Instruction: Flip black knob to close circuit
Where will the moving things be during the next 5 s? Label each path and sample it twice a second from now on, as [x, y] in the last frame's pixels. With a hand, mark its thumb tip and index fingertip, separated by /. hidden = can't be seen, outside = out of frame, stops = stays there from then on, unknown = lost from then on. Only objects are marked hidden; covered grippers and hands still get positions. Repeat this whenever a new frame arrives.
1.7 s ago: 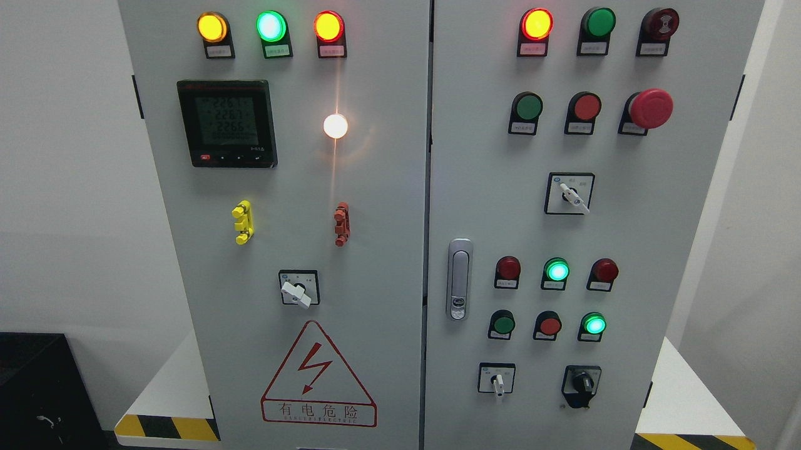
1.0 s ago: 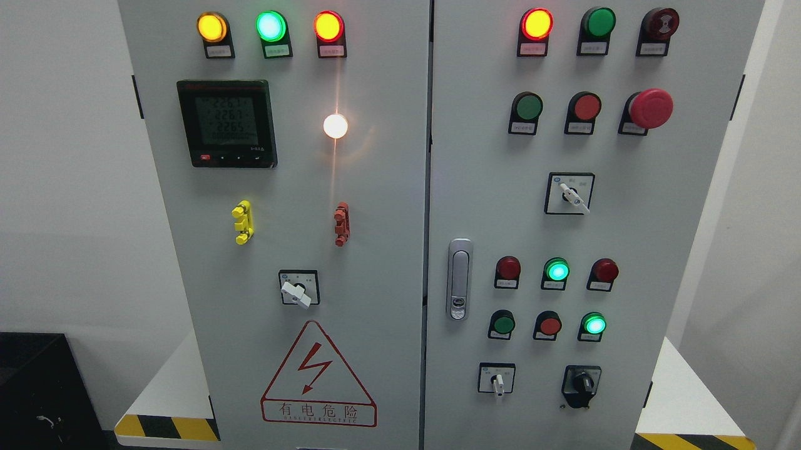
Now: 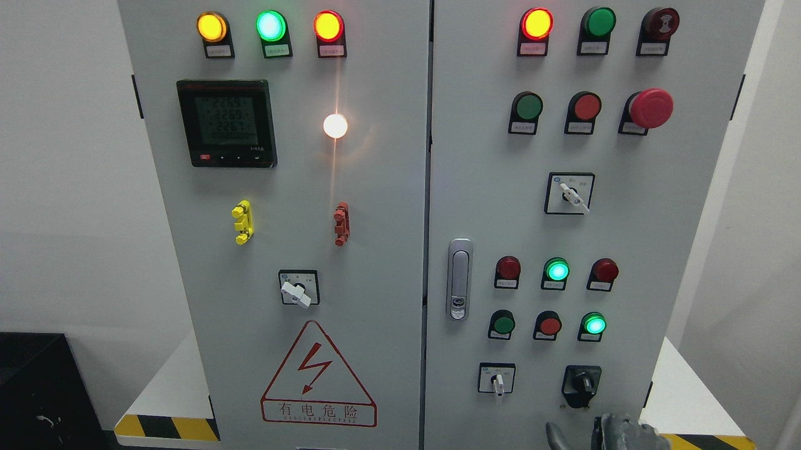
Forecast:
grey five-fingered robot hand: [549, 424]/[598, 423] [556, 411]/[604, 410] [563, 400]/[611, 400] [569, 395]/[617, 397] [576, 398]/[624, 398] [583, 401]/[631, 399] [588, 404]/[637, 400] [589, 402]/[639, 399] [588, 401]/[639, 398] [578, 399]/[628, 399] [564, 409]/[613, 409]

